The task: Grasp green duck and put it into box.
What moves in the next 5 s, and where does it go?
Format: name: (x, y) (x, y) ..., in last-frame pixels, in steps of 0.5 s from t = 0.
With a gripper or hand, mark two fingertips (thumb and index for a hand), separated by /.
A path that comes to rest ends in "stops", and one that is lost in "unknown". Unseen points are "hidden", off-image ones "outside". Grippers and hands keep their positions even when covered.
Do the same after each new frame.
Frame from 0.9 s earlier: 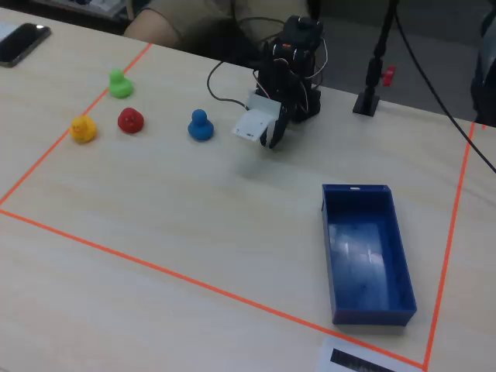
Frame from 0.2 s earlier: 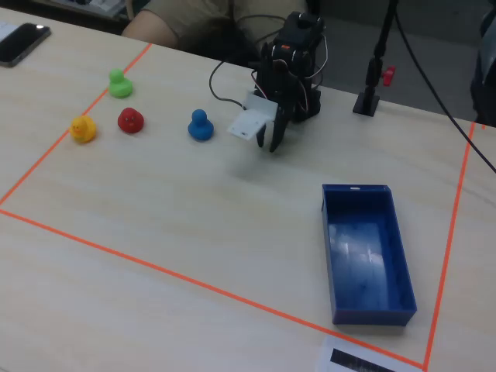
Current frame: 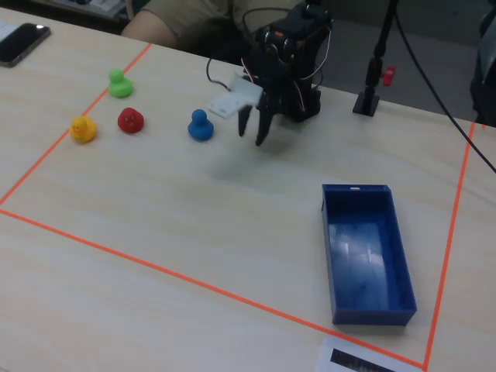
green duck: (120, 84) (120, 84) (120, 84) (120, 84) (120, 84) (120, 84) (120, 84) (120, 84) (120, 82) (118, 81) (176, 104)
human hand: outside outside (464, 79)/(476, 89) (462, 74)/(477, 87) (457, 72)/(474, 88) (453, 84)/(470, 102) (455, 98)/(471, 116) (457, 109)/(471, 129) (457, 122)/(469, 140) outside outside
gripper: (241, 140)/(253, 147) (119, 72)/(119, 87) (79, 63)/(68, 77) (73, 41)/(58, 54) (84, 38)/(68, 50) (96, 49)/(81, 61) (109, 64)/(95, 78) (119, 74)/(107, 89) (120, 80)/(111, 91) (118, 84)/(116, 86) (141, 102)/(140, 104)

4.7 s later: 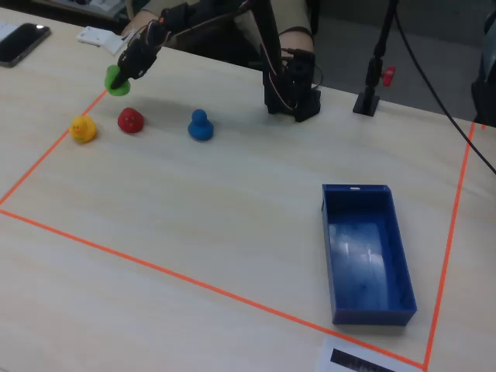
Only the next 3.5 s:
green duck: (117, 81) (216, 119) (315, 157) (357, 194) (377, 228) (370, 248) stops
gripper: (116, 87)/(114, 88) (195, 120)/(196, 121) (310, 168)/(313, 169) (365, 202)/(368, 202) (368, 238)/(388, 243) (314, 162)/(314, 162) (274, 148)/(274, 148) (275, 150)/(275, 150)

